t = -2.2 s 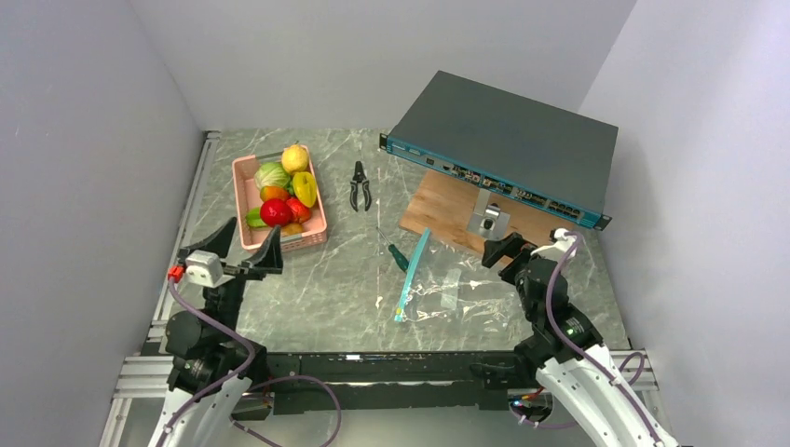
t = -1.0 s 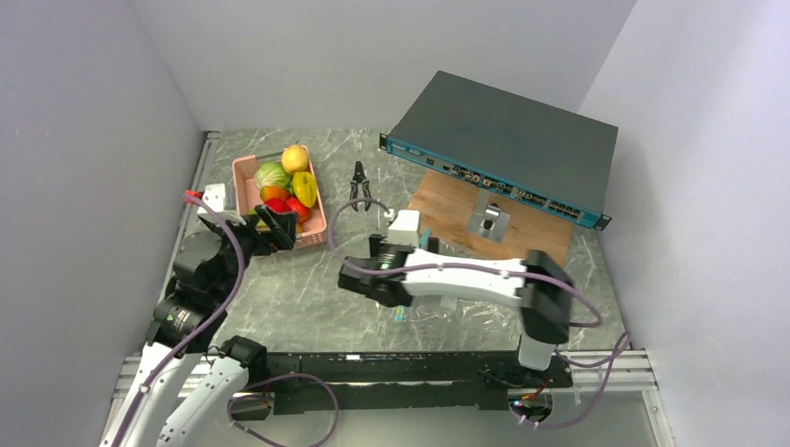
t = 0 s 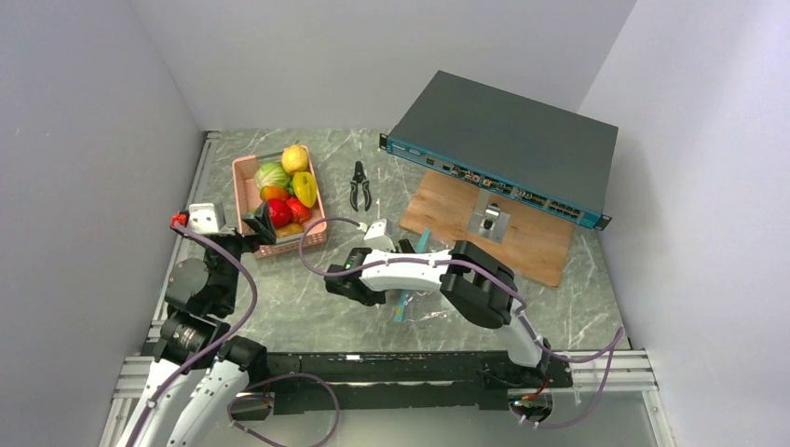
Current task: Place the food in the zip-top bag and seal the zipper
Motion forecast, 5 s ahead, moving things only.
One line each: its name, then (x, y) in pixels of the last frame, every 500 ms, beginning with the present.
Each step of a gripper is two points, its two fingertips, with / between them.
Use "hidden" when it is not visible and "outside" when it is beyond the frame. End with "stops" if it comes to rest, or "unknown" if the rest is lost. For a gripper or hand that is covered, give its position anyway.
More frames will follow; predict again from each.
clear zip-top bag with blue zipper: (463, 289) (471, 291) (485, 294) (488, 294) (488, 294) (486, 292) (479, 285) (465, 275) (457, 274) (451, 275) (444, 279)
robot's left gripper: (220, 203)/(264, 200) (223, 203)/(268, 201) (229, 202)/(273, 202) (245, 203)/(288, 207) (246, 203)/(289, 208) (247, 203)/(289, 208) (258, 203)/(299, 211) (344, 220)/(366, 234) (367, 231)/(385, 235) (375, 242)/(384, 243) (380, 244)/(380, 244)
robot's right gripper: (406, 266)/(427, 262) (418, 272)/(437, 269) (438, 272)/(438, 272) (432, 272)/(439, 271) (434, 277)/(451, 275) (441, 287)/(466, 286) (427, 280)/(428, 280) (404, 276)/(404, 276) (399, 279)/(400, 279) (389, 277)/(389, 277) (385, 281)/(387, 280)

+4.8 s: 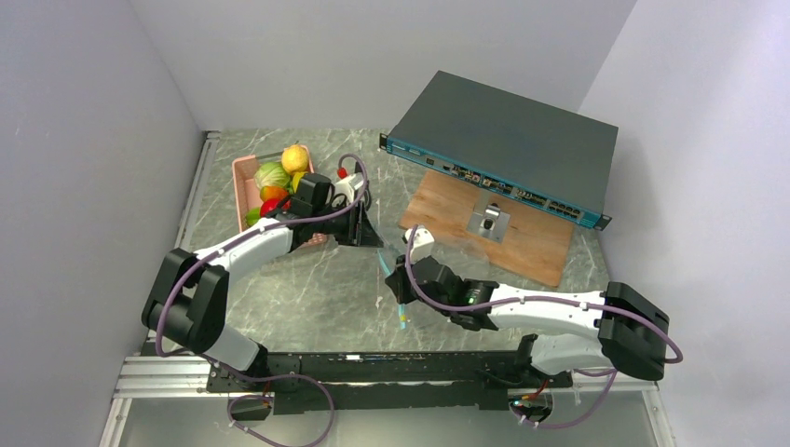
clear zip-top bag with blue zipper: (448, 277) (435, 284) (434, 284) (433, 285) (438, 280) (452, 272) (447, 274) (444, 274) (449, 268) (454, 266) (457, 266)
robot's left gripper: (378, 244)/(382, 244) (380, 245)/(380, 245) (382, 244)/(382, 244) (382, 244)/(382, 244) (376, 242)/(386, 245) (382, 237)/(394, 246) (384, 251)/(387, 253) (381, 250)/(385, 252) (361, 232)/(380, 254) (269, 207)/(305, 203) (232, 176)/(260, 156)
robot's right gripper: (386, 279)/(387, 279) (381, 283)/(398, 277) (374, 273)/(387, 269) (372, 281)/(385, 277) (392, 279)/(392, 278) (400, 264)/(401, 264) (405, 260)/(405, 260) (424, 247)/(424, 247) (419, 255)/(420, 255) stops

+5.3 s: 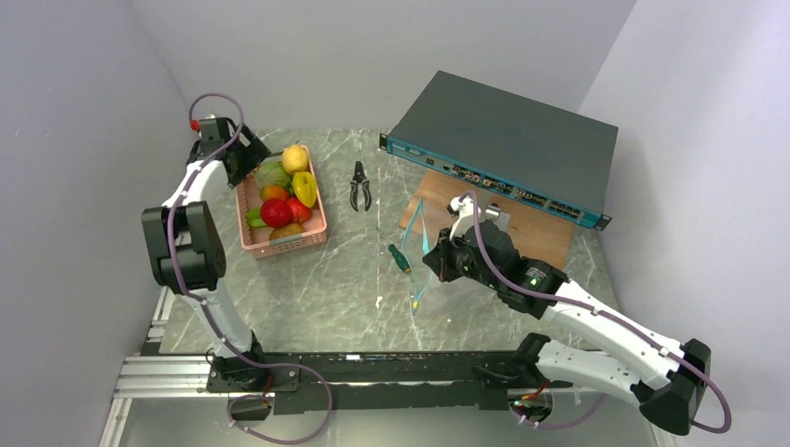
clear zip-top bag with blue zipper: (459, 265) (459, 265) (456, 269) (454, 274) (450, 279) (443, 288) (439, 294) (435, 290) (432, 286) (437, 277) (439, 271)
green cabbage: (273, 177) (272, 177) (251, 161) (297, 181) (372, 222) (398, 240) (400, 251) (400, 260) (408, 274) (450, 294) (450, 292)
robot's left gripper: (245, 176)/(268, 155) (258, 187)/(276, 165) (242, 168)/(253, 159) (256, 175)/(269, 169) (369, 214)/(376, 222) (387, 225)/(393, 234) (391, 243)/(399, 252) (404, 253)/(410, 263) (394, 241)/(409, 262) (379, 221)/(395, 241) (383, 234)/(401, 254)
robot's right gripper: (425, 257)/(426, 257) (426, 257)/(426, 257) (423, 260)/(423, 260) (418, 267)/(419, 267) (417, 269)/(418, 269) (414, 260)/(415, 260) (414, 256)/(414, 256) (406, 262)/(406, 262) (406, 261)/(407, 261) (416, 258)/(417, 257) (428, 253)/(428, 253)

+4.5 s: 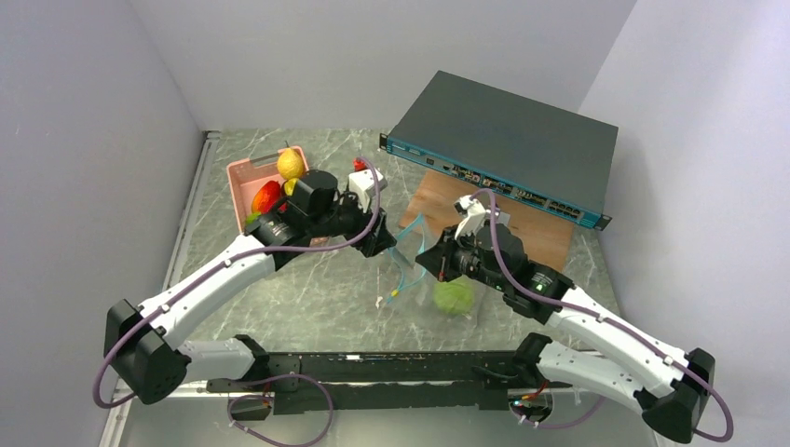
clear zip-top bag with blue zipper: (437, 277) (439, 270) (435, 269) stops
green cabbage: (453, 295) (449, 291) (444, 291) (437, 284) (429, 272) (436, 277) (436, 280) stops
red apple: (276, 215) (276, 215) (276, 215) (276, 215) hidden hidden (276, 215) (276, 215) (276, 215) (276, 215) (301, 211)
robot's left gripper: (378, 222)/(396, 241) (384, 235)/(402, 255) (397, 247)/(400, 251) (396, 243)/(396, 243) (389, 229)/(399, 248) (306, 193)/(342, 213) (219, 184)/(258, 171) (251, 208)/(284, 198) (258, 219)/(289, 205) (261, 220)/(286, 208) (264, 216)/(283, 208)
robot's right gripper: (418, 257)/(418, 257) (427, 253)/(427, 253) (415, 262)/(415, 262) (414, 253)/(414, 253) (431, 252)/(432, 252) (443, 257)/(443, 257) (445, 260)/(446, 260) (443, 258)/(443, 258) (442, 258)/(442, 258) (439, 260)/(440, 260) (435, 260)/(435, 260)

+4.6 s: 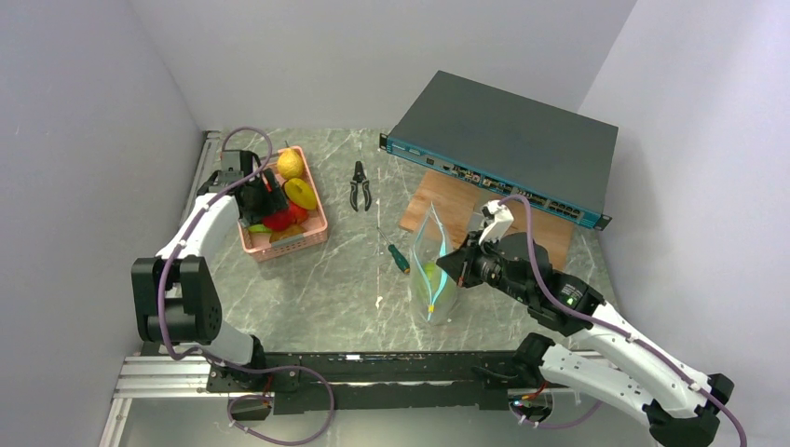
clear zip-top bag with blue zipper: (433, 267) (431, 266) (429, 265) (424, 262) (425, 268) (414, 269) (410, 269) (410, 268) (413, 266) (419, 268) (423, 268)
green cabbage: (433, 282) (434, 284) (434, 287) (431, 288) (431, 287) (417, 296) (411, 299) (412, 298) (415, 298) (416, 300) (425, 300)
red apple: (276, 215) (308, 210) (340, 206) (378, 229) (396, 244) (395, 248) (393, 246) (403, 260) (424, 266) (429, 267) (436, 268)
yellow starfruit: (300, 193) hidden hidden hidden hidden hidden hidden hidden (309, 214) stops
robot's left gripper: (261, 220)/(286, 208) (267, 209)/(287, 203) (316, 195)/(335, 205) (374, 223)/(377, 244) (396, 239)/(400, 257) (388, 241)/(396, 258) (382, 233)/(395, 256) (372, 224)/(388, 254) (321, 199)/(352, 224) (285, 195)/(324, 203) (239, 202)/(274, 190)
robot's right gripper: (439, 260)/(439, 260) (434, 260)/(434, 259) (428, 260)/(429, 260) (414, 259)/(415, 259) (419, 255)/(419, 255) (406, 250)/(407, 250) (402, 252)/(403, 252) (404, 254)/(405, 253) (420, 252)/(421, 252) (431, 251)/(431, 251) (431, 251)/(431, 251)

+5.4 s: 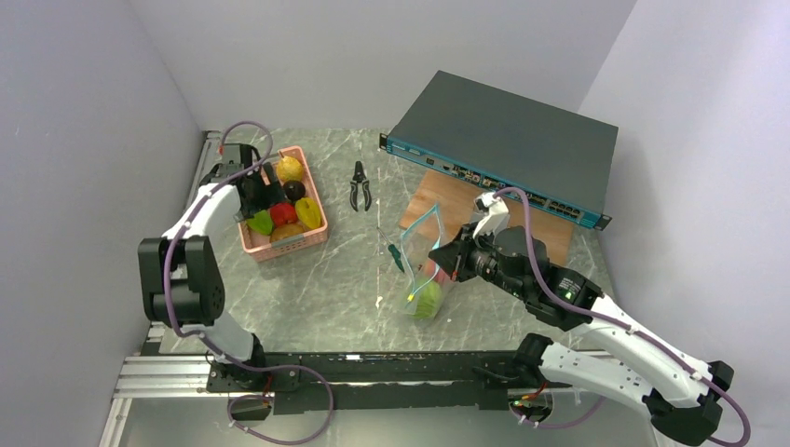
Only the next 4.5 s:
clear zip-top bag with blue zipper: (425, 268) (425, 268) (423, 268) (421, 268) (415, 266) (410, 272) stops
green cabbage: (425, 300) (425, 300) (423, 299) (420, 297) (414, 295) (411, 296) (404, 302) stops
red apple: (436, 268) (436, 269) (435, 270) (433, 270) (429, 271) (427, 271) (422, 274) (418, 277) stops
orange-red tomato: (283, 214) (283, 214) (284, 214) (286, 205) (320, 199) (364, 223) (383, 240) (389, 250) (395, 259) (400, 267)
robot's left gripper: (254, 215)/(282, 202) (266, 213)/(294, 203) (272, 214)/(298, 208) (274, 207)/(294, 204) (304, 189)/(321, 193) (363, 213)/(370, 232) (379, 234)/(385, 252) (376, 230)/(388, 258) (352, 213)/(370, 245) (242, 189)/(284, 188)
robot's right gripper: (431, 252)/(432, 252) (430, 254)/(430, 254) (429, 255)/(430, 255) (427, 257)/(427, 257) (419, 257)/(420, 257) (395, 257)/(395, 257) (387, 256)/(387, 256) (391, 260)/(391, 260) (398, 262)/(399, 262) (401, 263)/(401, 263)

